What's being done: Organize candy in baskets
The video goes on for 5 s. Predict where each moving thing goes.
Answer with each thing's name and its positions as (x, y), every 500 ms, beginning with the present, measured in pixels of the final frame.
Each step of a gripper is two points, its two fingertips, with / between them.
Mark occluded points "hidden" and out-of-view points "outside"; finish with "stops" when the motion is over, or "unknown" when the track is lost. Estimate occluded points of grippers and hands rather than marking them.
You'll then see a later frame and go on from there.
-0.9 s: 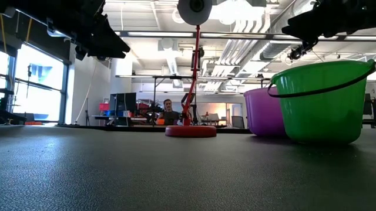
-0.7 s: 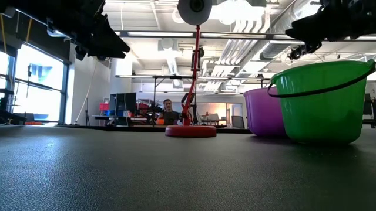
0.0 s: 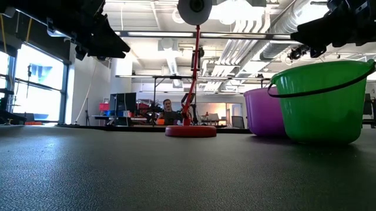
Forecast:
right gripper: (297, 28)/(290, 36) (304, 29)/(297, 38) (307, 13)/(298, 21) (310, 6)/(301, 13) (309, 3)/(301, 10) (305, 4)/(298, 12) (303, 12)/(296, 19) (300, 19)/(293, 26) (299, 22)/(293, 30) stops

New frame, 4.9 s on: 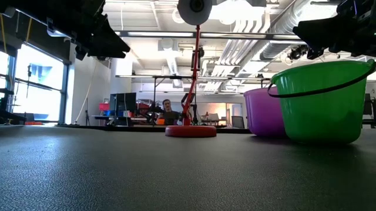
left gripper: (130, 49)/(125, 56) (114, 53)/(111, 59) (109, 57)/(106, 64) (104, 60)/(101, 69) (102, 54)/(100, 63) stops

